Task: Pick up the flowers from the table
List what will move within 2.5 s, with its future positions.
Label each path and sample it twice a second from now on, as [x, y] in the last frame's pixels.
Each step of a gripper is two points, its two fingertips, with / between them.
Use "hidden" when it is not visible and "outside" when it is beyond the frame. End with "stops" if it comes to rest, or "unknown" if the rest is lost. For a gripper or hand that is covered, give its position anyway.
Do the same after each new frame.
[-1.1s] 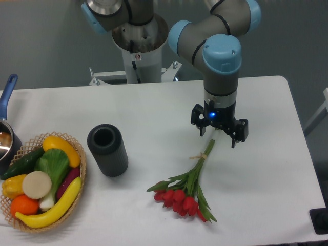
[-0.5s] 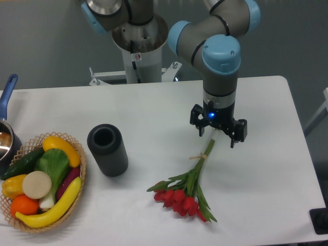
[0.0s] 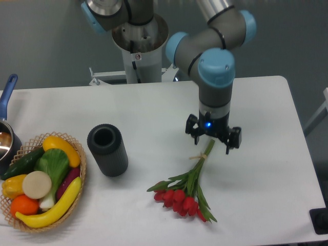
red tulip bouquet: [188, 188] [188, 188] [188, 188] [191, 186] [197, 181] [203, 177]
gripper: [228, 150]/[199, 142] [215, 173]/[189, 163] [208, 180]/[186, 170] [197, 177]/[197, 177] [200, 169]/[200, 169] [212, 161]/[212, 161]

